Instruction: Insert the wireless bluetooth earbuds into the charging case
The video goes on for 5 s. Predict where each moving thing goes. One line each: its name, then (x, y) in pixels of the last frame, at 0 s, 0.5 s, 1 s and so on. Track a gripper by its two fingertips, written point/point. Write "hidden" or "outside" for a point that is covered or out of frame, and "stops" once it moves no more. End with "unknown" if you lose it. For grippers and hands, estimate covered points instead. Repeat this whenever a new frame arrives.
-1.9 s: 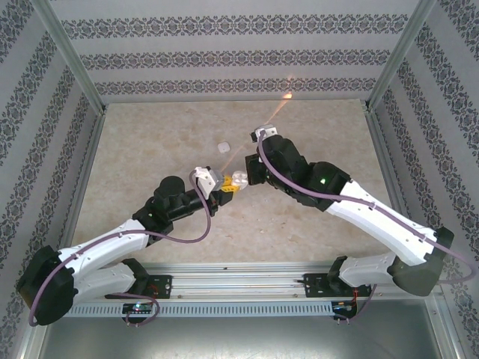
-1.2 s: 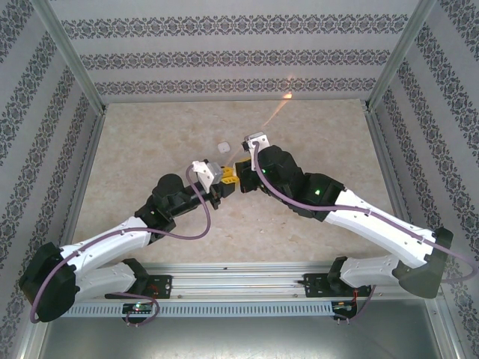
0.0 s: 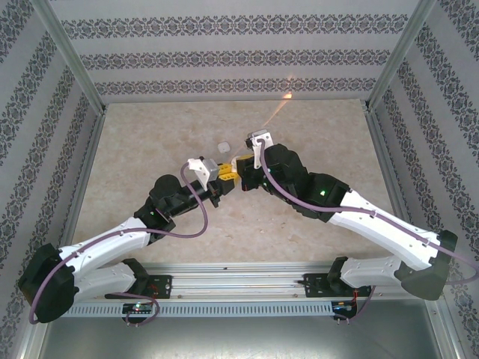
robot's right gripper: (239, 161)/(240, 161) (239, 161)/(239, 161) (241, 165)/(241, 164) (238, 167)/(238, 167) (231, 167)/(243, 164) (227, 168)/(241, 165) (226, 166)/(240, 165) stops

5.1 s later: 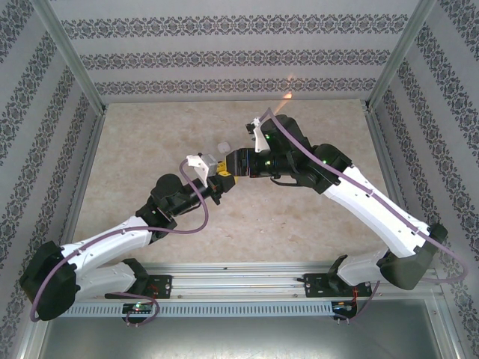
round white charging case: hidden hidden (240, 164) (241, 164) (243, 163) (243, 164) (240, 167) (239, 173) (239, 174) (237, 175) (235, 176)
white earbud: hidden hidden (243, 159) (244, 159) (245, 159) (244, 159) (242, 162) (242, 168) (242, 170) (240, 170) (238, 171)
robot's left gripper: (235, 166)/(238, 169) (236, 167)/(238, 169) (236, 167)/(239, 169) (238, 166)/(240, 169) (239, 166)/(241, 169) (240, 167)/(242, 170) (236, 170)/(239, 173) (234, 175)/(237, 178) (235, 180)/(237, 182) (234, 179)/(236, 181) (231, 177)/(233, 179)
robot's right gripper: (227, 164)/(241, 164) (229, 166)/(244, 166) (235, 162)/(250, 162) (255, 160)/(257, 160) (246, 165)/(248, 165) (244, 166)/(245, 166) (257, 152)/(259, 153) (262, 150)/(268, 152) (253, 124)/(261, 127) (258, 136)/(264, 138) (261, 147)/(265, 149)

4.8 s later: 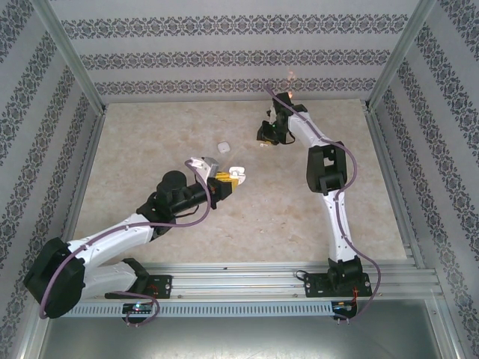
round white charging case: (237, 175) (232, 177) (230, 178) (231, 179) (233, 181) (231, 182) (227, 185) (224, 188) (223, 188) (223, 185) (229, 175)
white earbud: (239, 171) (235, 172) (233, 173) (234, 174) (236, 176) (233, 177) (230, 181) (227, 183) (226, 184) (226, 180) (232, 170)
white earbud: (263, 145) (265, 165) (263, 156) (262, 149) (262, 149) (263, 157) (260, 177) (257, 194) (257, 193) (255, 188) hidden
robot's left gripper: (233, 177)/(235, 179) (228, 178)/(231, 181) (225, 180)/(227, 182) (227, 182)/(230, 184) (228, 183)/(230, 185) (226, 181)/(228, 183) (221, 187)/(224, 189) (219, 191)/(222, 193) (219, 191)/(221, 193) (218, 189)/(221, 191) (225, 179)/(227, 181)
robot's right gripper: (260, 141)/(264, 142) (260, 164)/(263, 165) (259, 158)/(263, 158) (259, 143)/(265, 144) (261, 145)/(267, 146) (262, 151)/(265, 151) (256, 180)/(259, 179) (253, 193)/(258, 191) (254, 194)/(257, 193) (248, 163)/(250, 162) (241, 144)/(243, 143)

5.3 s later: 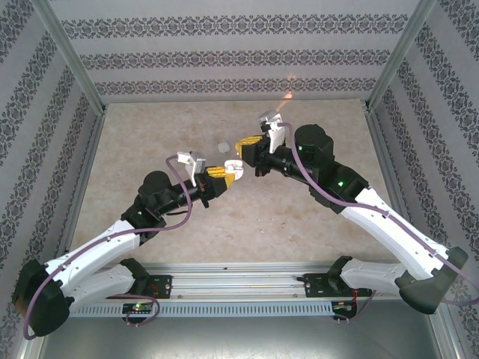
white earbud: (238, 154) (236, 157) (235, 160) (233, 163) (233, 164) (231, 163) (229, 163) stops
robot's right gripper: (238, 145)/(240, 144) (239, 148)/(240, 148) (238, 156)/(238, 155) (237, 160)/(237, 160) (236, 165)/(236, 164) (231, 174)/(239, 164) (233, 174)/(245, 163) (241, 155)/(250, 153) (233, 163)/(245, 162) (237, 165)/(245, 164) (239, 163)/(246, 163)

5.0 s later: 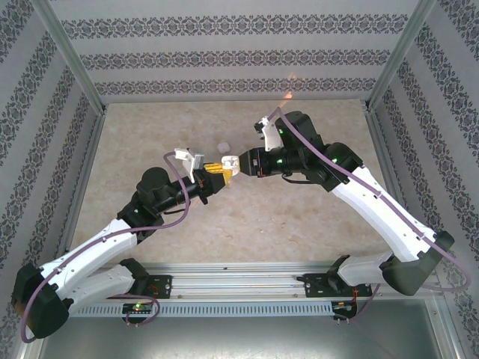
round white charging case: (231, 165) (233, 167) (236, 169) (241, 174) (237, 174) (230, 174) (225, 181) stops
white earbud: (234, 161) (237, 162) (240, 164) (245, 168) hidden hidden hidden hidden hidden hidden hidden
white earbud: (227, 162) (229, 163) (233, 165) (238, 168) hidden hidden hidden hidden hidden hidden hidden
robot's left gripper: (227, 168)/(229, 170) (228, 169)/(230, 171) (232, 171)/(234, 174) (238, 176)/(239, 179) (232, 175)/(233, 178) (227, 175)/(229, 176) (221, 184)/(223, 184) (211, 173)/(222, 174) (168, 143)/(193, 150) (143, 173)/(169, 175) (145, 175)/(170, 177)
robot's right gripper: (239, 163)/(246, 163) (242, 163)/(247, 162) (249, 153)/(253, 154) (235, 159)/(238, 160) (237, 167)/(240, 167) (267, 156)/(279, 153) (302, 158)/(327, 163) (319, 162)/(346, 168) (318, 167)/(343, 172) (312, 161)/(338, 163) (311, 161)/(337, 163)

